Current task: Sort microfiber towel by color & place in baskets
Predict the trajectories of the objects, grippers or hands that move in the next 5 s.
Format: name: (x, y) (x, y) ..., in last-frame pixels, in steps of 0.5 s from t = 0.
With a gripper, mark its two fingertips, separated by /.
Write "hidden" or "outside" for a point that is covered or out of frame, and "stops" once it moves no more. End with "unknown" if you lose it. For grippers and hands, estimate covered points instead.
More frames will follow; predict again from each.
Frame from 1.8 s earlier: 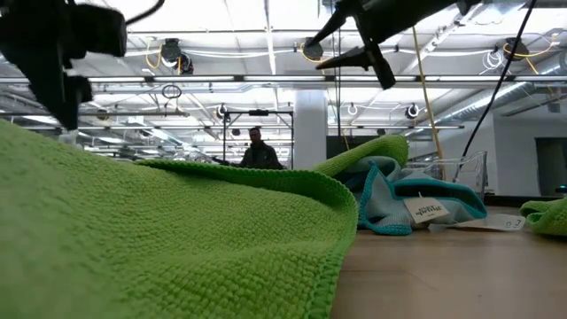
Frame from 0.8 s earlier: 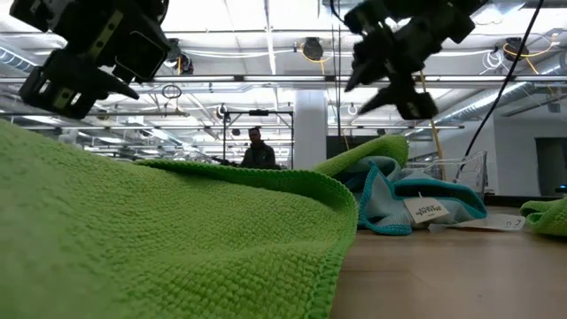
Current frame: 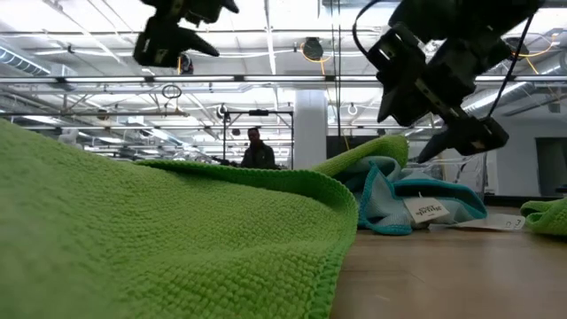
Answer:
green microfiber towel: (341, 175) (341, 175) (339, 173) (331, 166) (331, 166) (332, 168) (334, 171) (335, 171) (331, 166) (325, 160) (306, 154)
robot's left gripper: (219, 54)/(237, 13) (289, 28)/outside (287, 44)/(302, 8) (282, 53)/(296, 22) (282, 54)/(297, 23) (282, 54)/(297, 24) (282, 54)/(297, 24) (283, 54)/(297, 24) (284, 56)/(298, 32) (295, 79)/(315, 53) (297, 56)/(315, 37)
robot's right gripper: (379, 123)/(417, 161) (376, 121)/(410, 160) (358, 136)/(392, 176) (358, 125)/(375, 148) (364, 123)/(381, 144) (366, 121)/(383, 141) (368, 132)/(387, 153) (357, 132)/(387, 166) (353, 134)/(360, 144) (346, 122)/(347, 122) (318, 99)/(318, 99)

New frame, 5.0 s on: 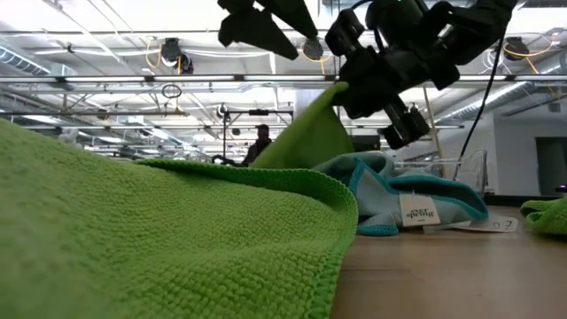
robot's left gripper: (297, 56)/(315, 37) (318, 90)/(343, 76) (309, 107)/(333, 99) (318, 118)/(320, 117) (320, 115)/(320, 115) (319, 115)/(319, 114) (309, 122)/(309, 122) (307, 125)/(307, 125) (307, 125)/(307, 125) (306, 125)/(307, 125) (286, 65)/(287, 65)
robot's right gripper: (318, 99)/(318, 99) (316, 103)/(316, 104) (311, 103)/(312, 104) (309, 100)/(313, 107) (321, 73)/(335, 116) (350, 96)/(334, 129) (365, 158)/(341, 155) (368, 174)/(341, 164) (357, 181)/(335, 169) (347, 176)/(342, 173) (338, 141)/(338, 141)

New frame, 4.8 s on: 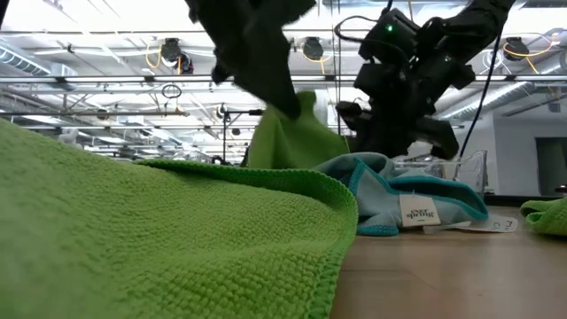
green microfiber towel: (298, 153) (297, 138) (297, 122) (296, 105) (308, 123) (299, 124) (305, 120) (311, 116) (319, 113) (325, 125) (318, 137)
robot's left gripper: (297, 112)/(297, 112) (281, 34)/(281, 34) (292, 21)/(293, 21) (292, 32)/(293, 32) (284, 62)/(284, 61) (292, 49)/(292, 48) (266, 84)/(266, 84) (256, 73)/(256, 73) (258, 52)/(258, 52) (258, 70)/(258, 69) (254, 99)/(254, 98)
robot's right gripper: (346, 171)/(345, 170) (329, 77)/(329, 77) (336, 40)/(336, 40) (351, 58)/(351, 58) (356, 62)/(356, 62) (336, 57)/(336, 57) (338, 49)/(338, 49) (350, 42)/(350, 43) (376, 24)/(376, 25) (398, 51)/(398, 52) (368, 87)/(368, 88)

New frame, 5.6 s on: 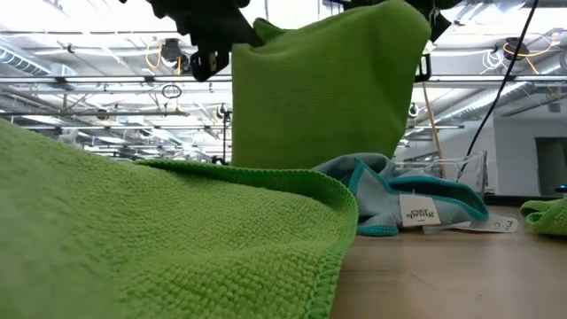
green microfiber towel: (321, 105) (322, 115) (317, 123) (311, 132) (306, 140) (306, 140) (306, 140) (311, 136) (306, 113) (293, 122) (286, 130)
robot's left gripper: (254, 59)/(254, 58) (250, 75)/(250, 75) (252, 91)/(253, 90) (256, 89)/(256, 88) (259, 88)/(259, 87) (259, 88)/(259, 87) (259, 88)/(259, 87) (257, 86)/(257, 85) (260, 40)/(260, 39) (263, 60)/(263, 60) (258, 64)/(258, 64)
robot's right gripper: outside/(386, 0) (390, 11)/(391, 15) (420, 14)/(410, 65) (413, 33)/(399, 83) (427, 95)/(406, 142) (404, 121)/(390, 156) (387, 122)/(376, 150) (399, 114)/(398, 116) (364, 35)/(364, 36) (333, 61)/(333, 61) (323, 70)/(323, 70)

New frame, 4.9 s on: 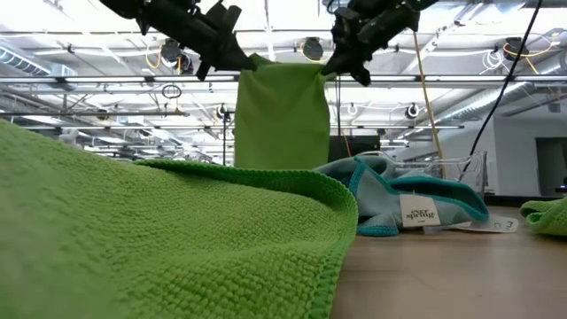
green microfiber towel: (283, 129) (296, 130) (294, 130) (294, 141) (302, 149) (309, 153) (302, 169) (298, 171) (303, 179) (306, 184) (306, 184)
robot's left gripper: (256, 67)/(257, 67) (265, 79)/(265, 79) (262, 79)/(263, 79) (257, 107)/(257, 107) (248, 116)/(248, 116) (254, 107)/(254, 107) (254, 146)/(254, 146) (253, 146)/(253, 146) (250, 147)/(251, 146) (262, 138)/(265, 136) (268, 119)/(273, 111)
robot's right gripper: (321, 74)/(321, 74) (348, 81)/(348, 81) (325, 70)/(325, 70) (342, 88)/(342, 88) (372, 105)/(372, 105) (398, 129)/(398, 129) (370, 155)/(370, 155) (360, 155)/(360, 155) (358, 155)/(360, 157) (352, 152)/(357, 157) (353, 152)/(355, 154)

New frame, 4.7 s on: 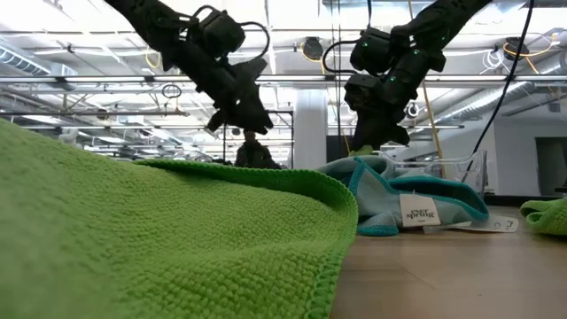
robot's left gripper: (267, 132)/(272, 126) (278, 91)/(284, 81) (290, 138)/(295, 125) (301, 163)/(304, 157) (297, 188)/(304, 181) (305, 180)/(312, 176) (312, 165)/(315, 155) (309, 184)/(310, 175) (308, 185)/(309, 180) (304, 192)/(304, 190) (306, 190)/(306, 189)

